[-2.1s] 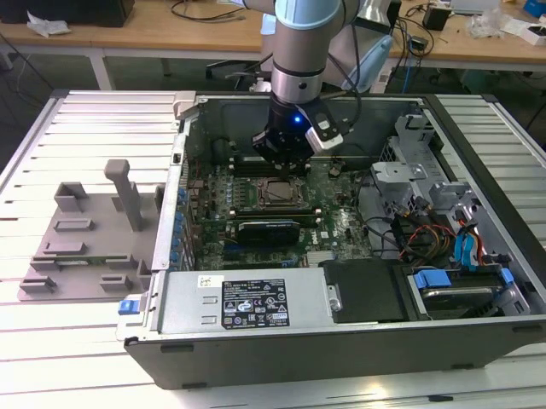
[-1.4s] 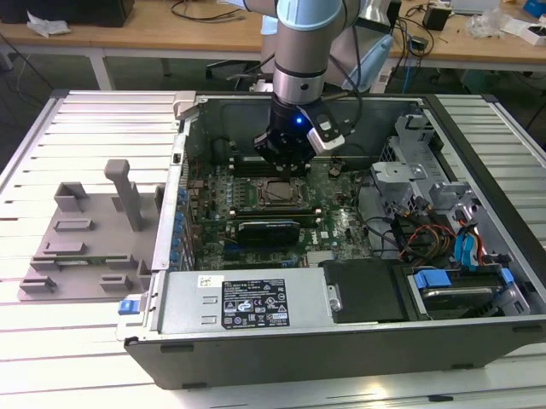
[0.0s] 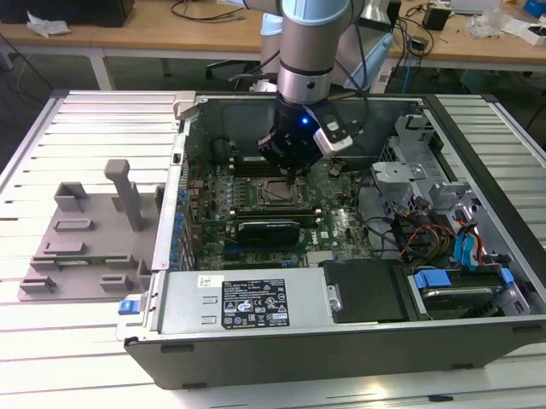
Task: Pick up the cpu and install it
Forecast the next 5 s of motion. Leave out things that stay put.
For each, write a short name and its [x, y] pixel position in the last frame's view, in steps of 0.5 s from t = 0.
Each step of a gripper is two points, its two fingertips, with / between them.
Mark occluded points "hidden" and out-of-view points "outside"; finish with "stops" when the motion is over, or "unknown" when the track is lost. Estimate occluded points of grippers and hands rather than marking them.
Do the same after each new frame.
gripper: [289, 185]/[289, 185] [290, 189]/[290, 189] [290, 187]/[290, 187] [292, 177]/[292, 177] [293, 167]/[293, 167] [293, 167]/[293, 167] [293, 167]/[293, 167] [294, 172]/[294, 172] [295, 175]/[295, 175] [295, 177]/[294, 177] [295, 182]/[295, 183]

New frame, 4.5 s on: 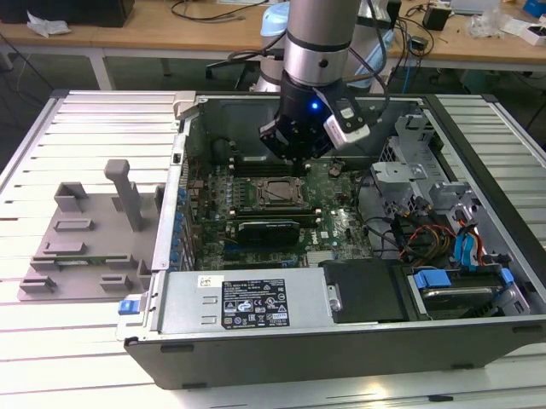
gripper: [295, 177]/[294, 177] [295, 182]/[295, 183] [294, 188]/[293, 188] [282, 196]/[281, 196] [265, 202]/[264, 202] [261, 206]/[260, 206] [258, 211]/[258, 211] [255, 213]/[255, 213] [255, 212]/[254, 212] [255, 210]/[255, 210] [255, 207]/[255, 207]

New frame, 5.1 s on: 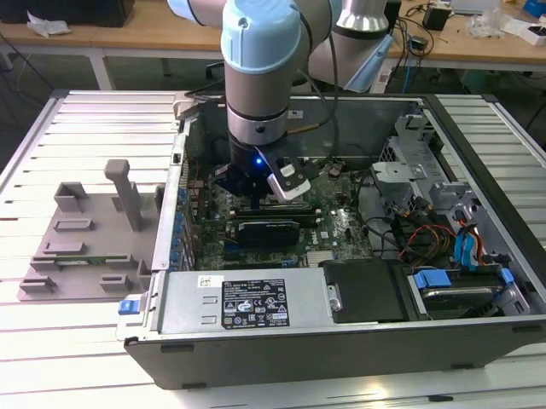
gripper: [255, 207]/[255, 207] [256, 210]/[255, 210] [255, 210]/[255, 210] [255, 209]/[255, 209] [255, 207]/[254, 207] [254, 207]/[254, 207] [255, 205]/[255, 205] [263, 199]/[262, 199] [272, 197]/[271, 197] [280, 196]/[279, 196] [282, 192]/[282, 192]

